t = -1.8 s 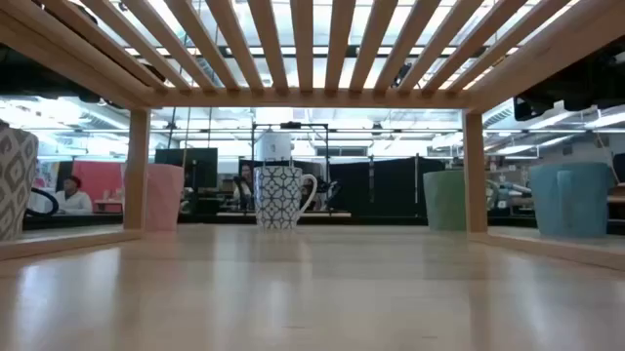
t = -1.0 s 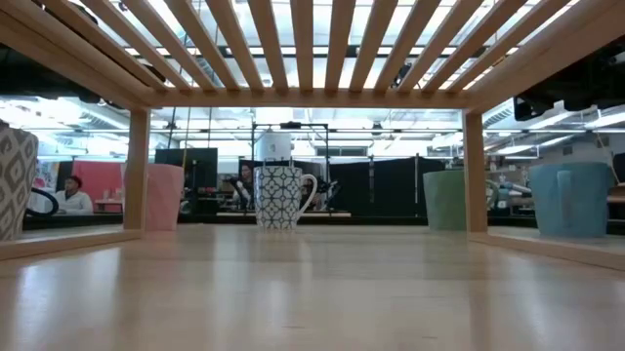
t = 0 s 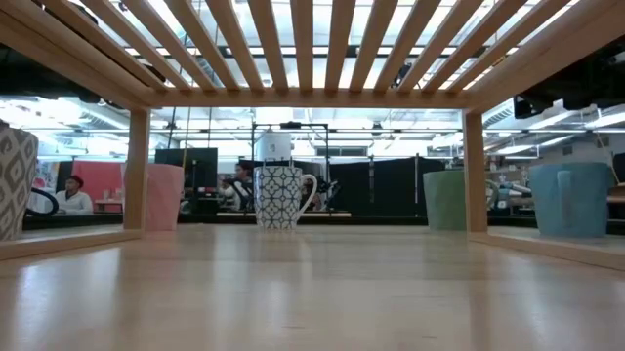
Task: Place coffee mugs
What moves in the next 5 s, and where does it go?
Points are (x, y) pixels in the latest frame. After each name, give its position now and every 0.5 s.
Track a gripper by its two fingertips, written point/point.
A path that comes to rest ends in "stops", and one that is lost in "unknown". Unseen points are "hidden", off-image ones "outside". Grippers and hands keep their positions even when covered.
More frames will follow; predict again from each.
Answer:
right gripper: outside outside outside outside (552, 20)/(588, 23) (539, 37)/(574, 37) (535, 85)/(558, 84) (532, 135)/(543, 132) (539, 171)/(548, 168) (548, 192)/(567, 191) (555, 195)/(565, 195)

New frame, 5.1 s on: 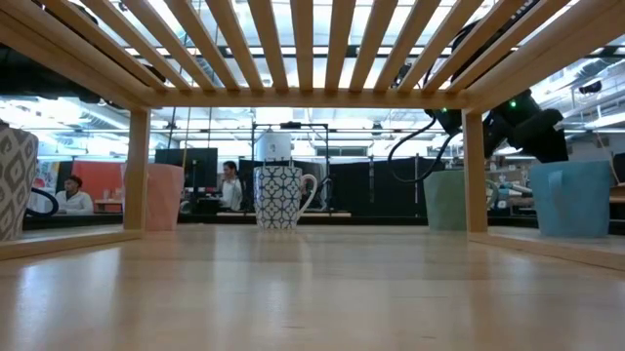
blue mug: (571, 199) (537, 173) (503, 148) (463, 90) (431, 33) (430, 16) (444, 13) (450, 15) (456, 18) (459, 22) (461, 23)
right gripper: (557, 195)/(563, 195) (524, 163)/(531, 163) (491, 132)/(498, 132) (455, 70)/(462, 71) (428, 13)/(435, 14) (421, 1)/(428, 2) outside outside outside (452, 2)/(459, 3) (454, 4)/(461, 5)

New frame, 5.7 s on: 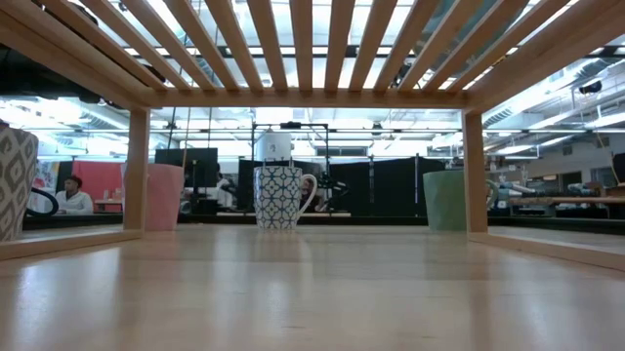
blue mug: (465, 25) (465, 25) (463, 26) (456, 32) (449, 38) (446, 39) stops
right gripper: (458, 7)/(465, 8) (458, 7)/(465, 8) (456, 8)/(464, 9) (447, 14)/(461, 12) (437, 20)/(459, 16) (436, 16)/(458, 12) (435, 12)/(457, 8) (435, 34)/(455, 29) (436, 84)/(451, 78) (442, 149)/(448, 145) (450, 170)/(457, 167)

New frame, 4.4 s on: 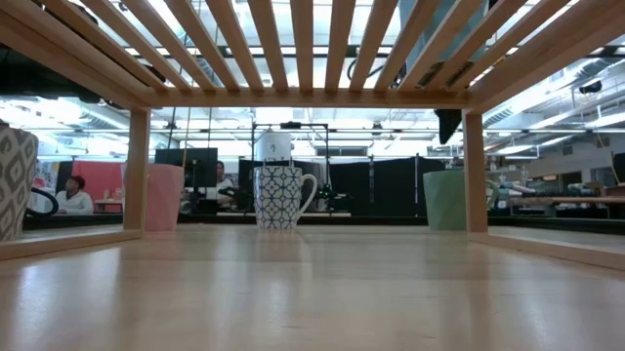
green mug: (454, 200) (454, 200) (454, 200) (455, 200) (455, 200) (456, 199) (450, 192) (418, 159) (397, 138) (392, 135) (386, 133)
right gripper: (440, 144)/(446, 141) (449, 166)/(455, 162) (455, 186)/(466, 185) (459, 195)/(467, 195) (459, 194)/(466, 194) (459, 194)/(465, 194) (453, 186)/(459, 186) (424, 151)/(430, 152) (405, 130)/(411, 131) (401, 127)/(407, 128) (395, 124)/(401, 125)

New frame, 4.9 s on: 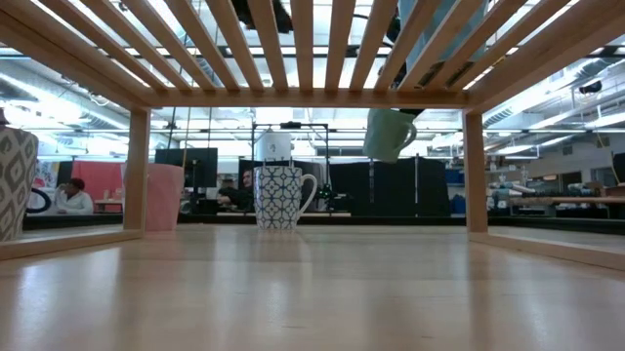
green mug: (389, 134) (377, 129) (366, 122) (355, 111) (344, 97) (336, 84) (329, 71) (324, 67) (321, 77) (320, 89) (333, 68)
left gripper: (289, 31)/(269, 32) (321, 59)/(291, 60) (342, 73)/(305, 75) (344, 69)/(308, 72) (347, 68)/(312, 68) (343, 65)/(311, 65) (337, 62)/(310, 63) (330, 60)/(310, 61) (322, 67)/(310, 68) (318, 76)/(310, 77) (328, 51)/(320, 53)
right gripper: (397, 125)/(403, 126) (386, 119)/(392, 121) (376, 113)/(382, 115) (366, 102)/(372, 105) (356, 88)/(361, 92) (350, 76)/(355, 80) (344, 64)/(349, 69) (341, 58)/(349, 66) (341, 57)/(355, 72) (349, 57)/(366, 74) (366, 49)/(382, 64)

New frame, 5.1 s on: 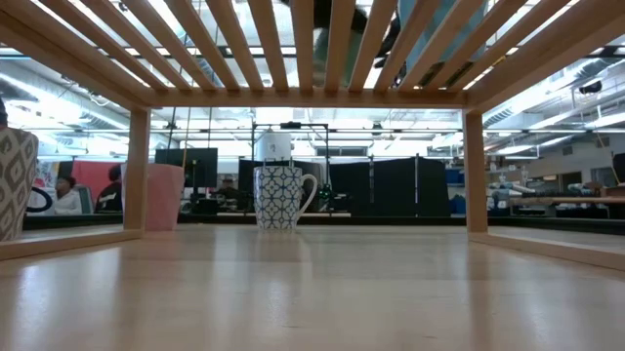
green mug: (338, 59) (327, 4) hidden (305, 2) (333, 21) (344, 34) (346, 37) (349, 39) stops
left gripper: (332, 41)/(324, 43) outside outside outside outside (319, 13)/(312, 19) (321, 15)/(313, 21) (323, 18)/(315, 23) (323, 20)/(315, 25) (324, 20)/(315, 25) (332, 12)/(306, 32)
right gripper: (371, 46)/(386, 60) (395, 49)/(410, 60) (400, 50)/(415, 60) (406, 51)/(422, 60) stops

